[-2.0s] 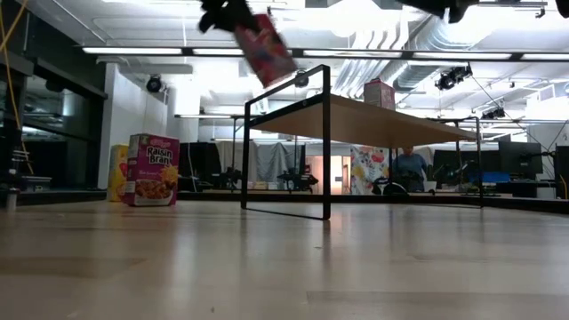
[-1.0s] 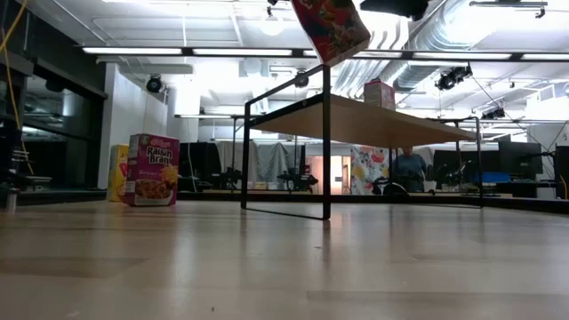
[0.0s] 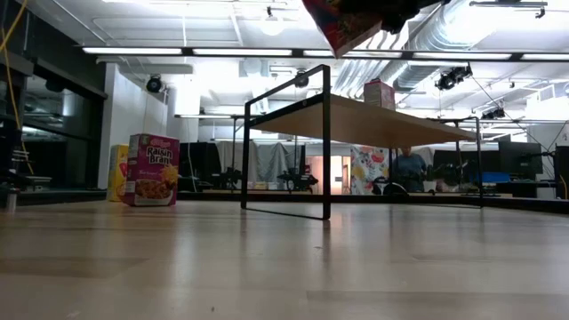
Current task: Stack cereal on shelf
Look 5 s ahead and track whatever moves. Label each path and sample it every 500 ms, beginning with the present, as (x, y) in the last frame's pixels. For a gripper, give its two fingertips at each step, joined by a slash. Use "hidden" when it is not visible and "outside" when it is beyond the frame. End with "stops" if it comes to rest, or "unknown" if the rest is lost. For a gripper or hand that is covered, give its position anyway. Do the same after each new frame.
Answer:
red cereal box: (340, 11) (345, 11) (383, 22) (418, 45) (427, 82) (424, 92) (422, 94) (421, 94) (421, 94) (417, 94) (410, 95)
robot's right gripper: (339, 8)/(340, 19) (346, 14)/(346, 22) (389, 37)/(389, 42) (416, 58)/(424, 61) (418, 88)/(432, 89) (413, 107)/(427, 107) (409, 108)/(426, 108) (405, 108)/(423, 109) (402, 107)/(430, 108) (399, 96)/(426, 98) (394, 92)/(420, 94)

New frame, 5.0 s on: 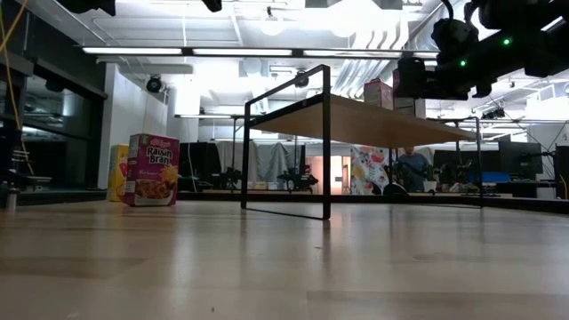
red cereal box: (410, 95) (410, 95) (410, 94) (409, 94) (409, 94) (408, 95) (407, 96) (406, 96) (402, 98) (399, 100) (397, 100)
robot's right gripper: (394, 92)/(420, 94) (393, 73)/(414, 80) (390, 72)/(406, 80) (397, 102)/(398, 102) (402, 108)/(402, 108) (399, 102)/(399, 102) (393, 100)/(393, 100) (419, 103)/(419, 103) (407, 110)/(407, 110) (414, 110)/(414, 110) (413, 106)/(413, 106)

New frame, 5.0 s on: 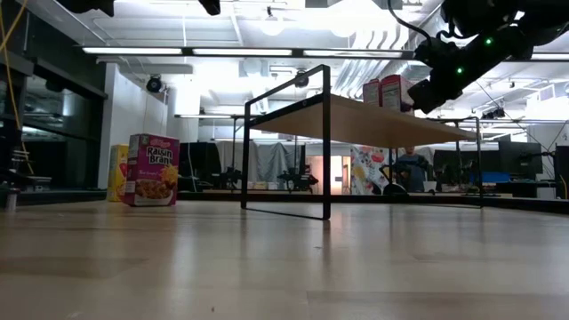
robot's left gripper: outside outside (212, 62)/(217, 52) (169, 106)/(180, 100) (155, 126)/(169, 125) (155, 142)/(168, 140) (155, 139)/(167, 137) (152, 137)/(165, 135) (152, 142)/(164, 139) (137, 163)/(148, 163) (145, 162)/(155, 162)
robot's right gripper: (413, 106)/(413, 106) (419, 93)/(419, 93) (396, 60)/(396, 60) (379, 71)/(379, 71) stops

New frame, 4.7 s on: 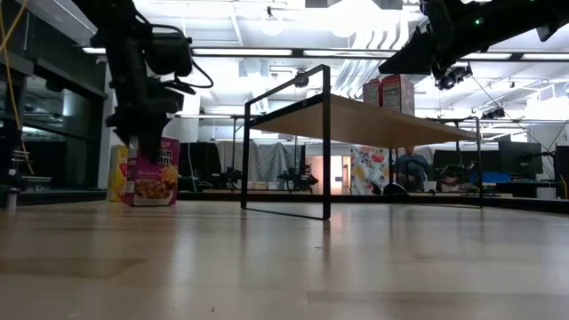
purple Raisin Bran box: (152, 171) (152, 171) (184, 129) (244, 52) (309, 54) (337, 87) (345, 90) (359, 96) stops
robot's left gripper: (143, 162)/(154, 162) (146, 162)/(154, 162) (177, 120)/(184, 118) (234, 46)/(241, 40) (306, 53)/(313, 46) (331, 94)/(339, 90) (333, 95)/(341, 91) (335, 94)/(346, 88) (314, 48)/(324, 39) (275, 22)/(279, 5) (233, 11)/outside
robot's right gripper: (379, 69)/(379, 69) (379, 69)/(379, 69) (379, 68)/(379, 68) (378, 63)/(378, 63) (379, 52)/(379, 52) (399, 41)/(399, 41) (398, 41)/(399, 41) (398, 41)/(398, 41) (398, 43)/(398, 43) (392, 40)/(392, 40) (380, 8)/(380, 9)

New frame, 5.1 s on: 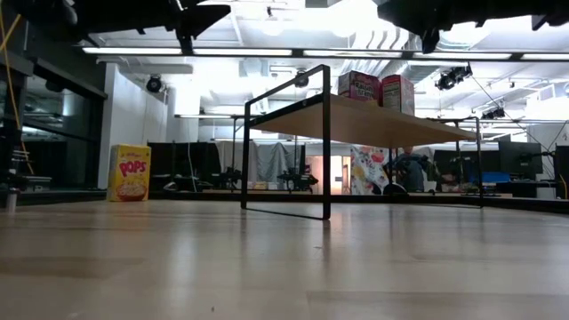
purple Raisin Bran box: hidden hidden hidden hidden hidden hidden hidden hidden hidden (422, 12) (384, 28)
robot's left gripper: (232, 9)/outside (232, 10)/outside (233, 13)/outside (233, 16)/outside (233, 15)/outside stops
robot's right gripper: (378, 9)/(377, 13) outside/(399, 6) outside outside outside outside outside outside outside outside (379, 21)/(373, 20)

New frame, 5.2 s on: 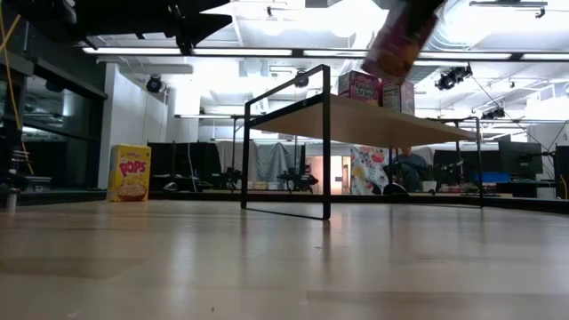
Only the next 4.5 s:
purple Raisin Bran box: (401, 41) (397, 80) (390, 84) (386, 86) (385, 86) (384, 87) (381, 89) stops
robot's right gripper: (408, 37)/(400, 35) (405, 75)/(394, 73) (398, 80)/(388, 79) (391, 81)/(382, 79) (393, 81)/(384, 80) (390, 83)/(381, 83) (392, 84)/(378, 82) (384, 83)/(371, 80) (384, 83)/(372, 79) (386, 81)/(374, 76)

